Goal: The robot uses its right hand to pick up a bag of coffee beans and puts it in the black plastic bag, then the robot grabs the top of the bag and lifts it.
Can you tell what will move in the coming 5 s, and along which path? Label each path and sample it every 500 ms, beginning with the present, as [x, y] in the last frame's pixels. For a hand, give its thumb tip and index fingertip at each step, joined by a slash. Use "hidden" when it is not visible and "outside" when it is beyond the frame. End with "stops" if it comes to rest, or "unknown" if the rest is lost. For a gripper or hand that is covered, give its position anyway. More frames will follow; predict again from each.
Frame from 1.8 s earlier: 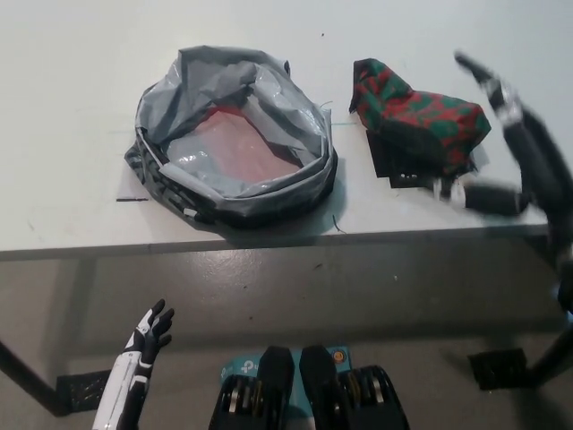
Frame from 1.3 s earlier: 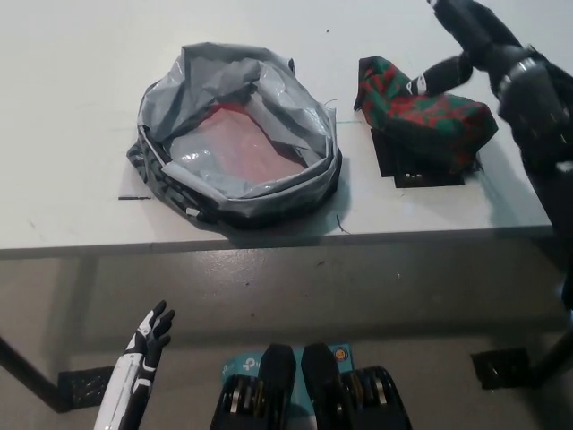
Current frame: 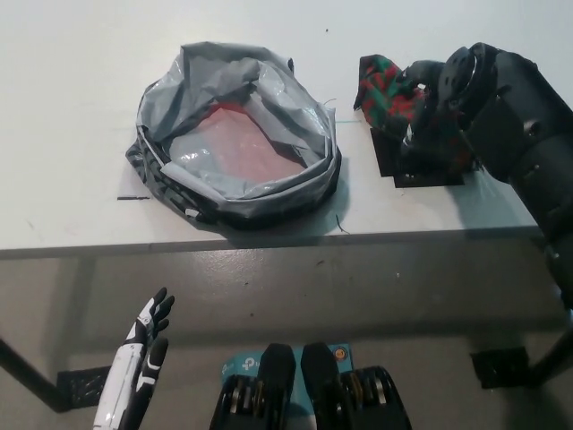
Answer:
red and green coffee bag: [422, 118] [422, 118] [422, 118] [422, 118] [421, 116] [418, 112] [412, 107] [407, 105] [408, 44] [375, 8] [284, 7]
left robot hand: [162, 340]/[164, 289] [164, 341]/[165, 289] [166, 341]/[167, 289] [167, 339]/[168, 287] [169, 335]/[170, 283] [172, 330]/[173, 277] [177, 328]/[177, 275] [179, 324]/[178, 271] [180, 320]/[179, 267] stops
right robot hand: [404, 150]/[400, 79] [422, 142]/[415, 73] [426, 138]/[420, 72] [432, 150]/[426, 85] [433, 158]/[434, 95] [420, 142]/[439, 91] [401, 119]/[444, 91] [401, 96]/[439, 105] [414, 31]/[444, 50] [379, 1]/[410, 9] [284, 0]/[321, 0]

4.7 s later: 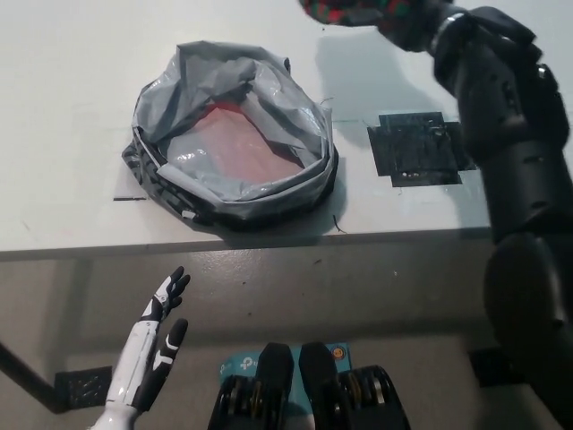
red and green coffee bag: [351, 2] [254, 15] [226, 46] [235, 73] [244, 96] [238, 123] [235, 160] [235, 168] stops
black plastic bag with grey lining: [235, 139] [235, 139] [235, 139] [235, 139] [235, 139] [234, 140] [233, 151] stops
left robot hand: [182, 322]/[181, 269] [184, 322]/[184, 269] [187, 321]/[186, 268] [189, 319]/[188, 266] [191, 315]/[191, 263] [194, 314]/[193, 262] [200, 311]/[199, 259] [204, 309]/[203, 257] [206, 307]/[205, 256] stops
right robot hand: [354, 0]/[385, 0] [254, 4]/[292, 1] [224, 25]/[261, 10] [234, 59]/[265, 27] [241, 79]/[256, 46] [238, 85]/[230, 65] [229, 122]/[222, 63] [242, 114]/[228, 22] [270, 104]/[263, 2] [287, 133]/[291, 41] [278, 149]/[283, 62]

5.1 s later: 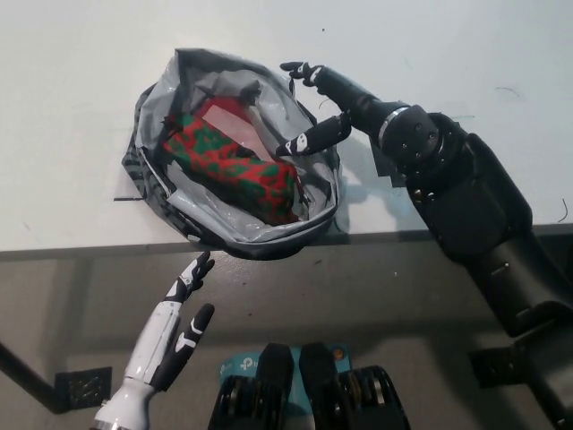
red and green coffee bag: [235, 168] [234, 168] [233, 169] [235, 165] [240, 162] [243, 162] [241, 161] [230, 158] [226, 149] [239, 112] [233, 104]
black plastic bag with grey lining: [233, 154] [232, 156] [231, 157] [233, 152] [233, 144] [236, 144] [234, 143] [230, 135] [233, 106] [249, 67] [250, 54]
left robot hand: [209, 306]/[208, 253] [209, 305]/[209, 252] [210, 299]/[208, 247] [212, 295]/[211, 241] [214, 290]/[212, 236] [216, 289]/[213, 235] [216, 290]/[214, 237] [216, 289]/[214, 237] [216, 289]/[213, 237] [217, 289]/[214, 236] [221, 290]/[216, 236]
right robot hand: [277, 152]/[281, 66] [271, 159]/[274, 85] [269, 159]/[282, 98] [305, 129]/[307, 91] [308, 95]/[311, 67] [314, 94]/[319, 63] [313, 92]/[318, 67] [307, 75]/[314, 55] [307, 30]/[312, 11] [288, 0]/[297, 0] [278, 0]/[287, 0]

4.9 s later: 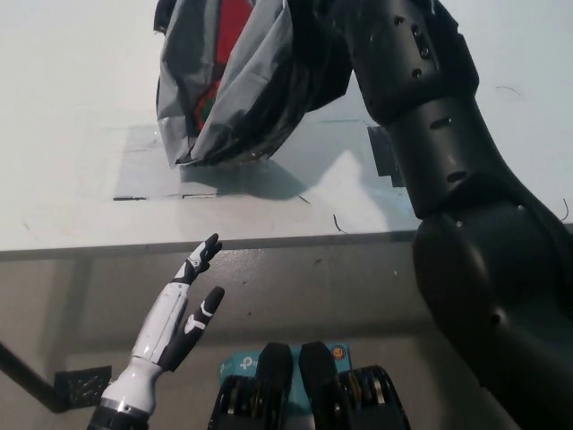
red and green coffee bag: [233, 103] [233, 106] [234, 109] [236, 112] hidden hidden hidden hidden hidden [229, 150] [235, 150]
black plastic bag with grey lining: [250, 54] [253, 57] [257, 61] [256, 61] [241, 33] [191, 13] [183, 3] [210, 33] [233, 69] [244, 114] [257, 122]
left robot hand: [219, 289]/[216, 236] [229, 292]/[219, 236] [241, 296]/[223, 238] [251, 308]/[229, 249] [260, 359]/[240, 296] [269, 351]/[250, 290] [275, 336]/[255, 274] [280, 330]/[260, 266] [283, 327]/[264, 262] stops
right robot hand: [278, 0]/[286, 0] [279, 0]/[288, 0] [280, 0]/[289, 0] [282, 0]/[291, 0] outside outside outside outside [235, 0]/[251, 0] [247, 67]/[267, 39] [285, 92]/[287, 37]

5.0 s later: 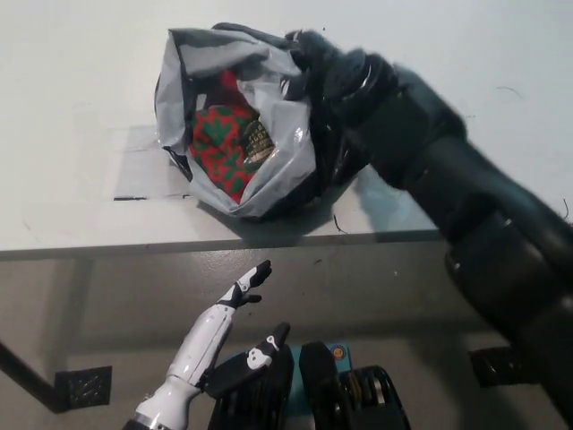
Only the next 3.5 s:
left robot hand: [286, 325]/[268, 262] [286, 317]/[278, 259] [288, 320]/[275, 256] [281, 317]/[269, 253] [257, 302]/[254, 246] [232, 288]/[229, 236] [210, 345]/[210, 296] [195, 353]/[199, 303]
right robot hand: [285, 92]/[287, 37] [258, 11]/[278, 0] outside outside [408, 221]/[421, 101] [397, 349]/[424, 228] [387, 404]/[424, 304] [381, 416]/[422, 308]

